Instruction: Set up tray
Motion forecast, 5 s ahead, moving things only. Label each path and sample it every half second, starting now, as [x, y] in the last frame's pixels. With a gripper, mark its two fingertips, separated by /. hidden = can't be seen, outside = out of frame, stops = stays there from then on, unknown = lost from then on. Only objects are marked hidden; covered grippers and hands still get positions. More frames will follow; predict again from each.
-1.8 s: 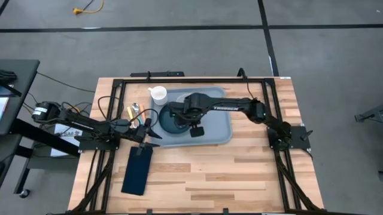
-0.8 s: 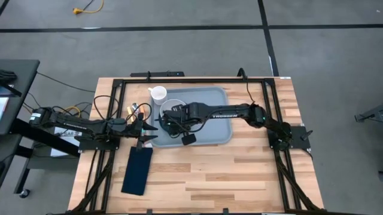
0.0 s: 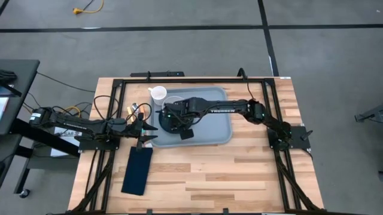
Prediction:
robot's left gripper: [158, 130]/[158, 136] [158, 130]/[158, 136] [158, 130]/[158, 136] [158, 130]/[158, 136] [158, 130]/[158, 136] [158, 130]/[158, 136] [158, 130]/[158, 136] [158, 130]/[158, 136] [158, 132]/[158, 139] [158, 138]/[157, 144] [157, 141]/[156, 147]
robot's right gripper: [179, 123]/[179, 123] [179, 124]/[179, 124] [182, 126]/[182, 126] [181, 125]/[181, 125] [181, 126]/[181, 124] [181, 126]/[180, 122] [182, 127]/[180, 119] [194, 124]/[194, 116] [198, 123]/[198, 115] [214, 114]/[218, 105] [218, 130]/[221, 123]

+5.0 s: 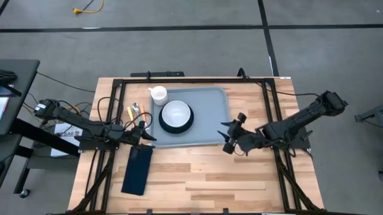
robot's left gripper: [157, 141]/[156, 147] [158, 131]/[158, 138] [157, 141]/[159, 148] [154, 156]/[156, 163] [145, 166]/[147, 173] [149, 169]/[148, 176] [149, 181]/[149, 188] [144, 191]/[143, 198] [137, 193]/[136, 200] [133, 189]/[133, 197] [134, 187]/[134, 192]
robot's right gripper: [218, 130]/[221, 123] [213, 122]/[216, 114] [210, 137]/[211, 129] [213, 136]/[214, 128] [214, 129]/[216, 121] [215, 125]/[218, 118] [215, 129]/[218, 122] [215, 133]/[218, 125] stops

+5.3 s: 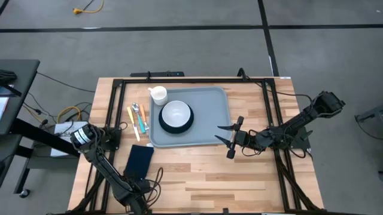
dark blue folded napkin: [136, 168] [140, 165] [150, 166] [164, 168] [179, 170] [186, 162] [188, 159] [190, 155] [191, 153] stops
robot's left gripper: [133, 188]/[133, 188] [135, 180]/[135, 180] [152, 174]/[152, 174] [162, 170]/[162, 170] [170, 161]/[170, 161] [174, 151]/[174, 151] [176, 145]/[176, 145] [185, 144]/[185, 144] [185, 148]/[185, 148] [182, 147]/[182, 147] [181, 149]/[181, 149]
robot's right gripper: [215, 135]/[217, 128] [215, 136]/[217, 128] [215, 150]/[215, 142] [206, 148]/[206, 140] [191, 152]/[191, 144] [191, 163]/[189, 152] [189, 158]/[188, 146] [188, 156]/[188, 143] [188, 155]/[187, 143] [188, 151]/[188, 147] [188, 149]/[188, 149]

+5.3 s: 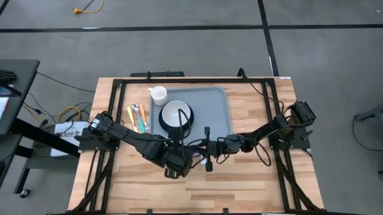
dark blue folded napkin: [191, 151] [191, 150] [191, 150] [191, 150] [191, 150] [194, 154] [198, 157] [199, 152] [197, 144] [196, 136] [198, 138]
robot's left gripper: [182, 152]/[182, 153] [182, 154]/[182, 155] [183, 154]/[183, 154] [184, 149]/[183, 155] [182, 147]/[183, 155] [170, 134]/[173, 142] [175, 156]/[176, 165] [177, 167]/[173, 174] [171, 141]/[170, 149] [167, 143]/[166, 150] [162, 147]/[162, 154]
robot's right gripper: [188, 149]/[188, 149] [188, 149]/[188, 149] [188, 149]/[188, 149] [188, 149]/[188, 149] [188, 149]/[188, 149] [190, 152]/[190, 152] [198, 154]/[198, 153] [200, 158]/[200, 157] [208, 157]/[208, 157] [200, 133]/[200, 132] [194, 146]/[194, 146]

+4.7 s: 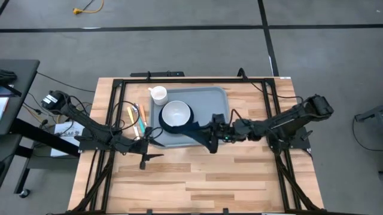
dark blue folded napkin: [195, 133] [200, 142] [205, 143] [208, 134] [211, 125] [213, 119] [213, 116] [213, 116] [212, 114] stops
robot's right gripper: [193, 132]/[193, 132] [194, 148]/[194, 148] [203, 128]/[203, 128] [210, 119]/[210, 119] [213, 109]/[213, 109] [215, 103]/[215, 103] [214, 101]/[214, 101] [213, 101]/[213, 101] [209, 101]/[209, 101] [209, 101]/[209, 101] [212, 101]/[212, 101]

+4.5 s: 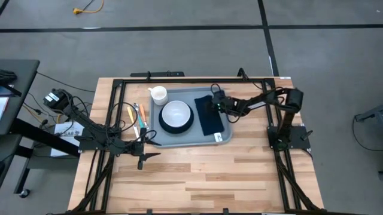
robot's left gripper: [162, 146]/[161, 153] [162, 146]/[161, 153] [162, 146]/[161, 153] [162, 146]/[161, 153] [162, 146]/[161, 153] [162, 146]/[161, 154] [162, 146]/[161, 154] [162, 146]/[161, 154] [162, 149]/[161, 156] [154, 130]/[156, 135] [158, 133]/[159, 137]
robot's right gripper: [209, 101]/[209, 101] [212, 101]/[212, 101] [213, 101]/[213, 101] [214, 101]/[214, 101] [210, 104]/[214, 103] [208, 105]/[213, 103] [215, 100]/[221, 97] [233, 97]/[240, 95] [242, 104]/[248, 101] [235, 110]/[239, 108] [229, 121]/[233, 119]

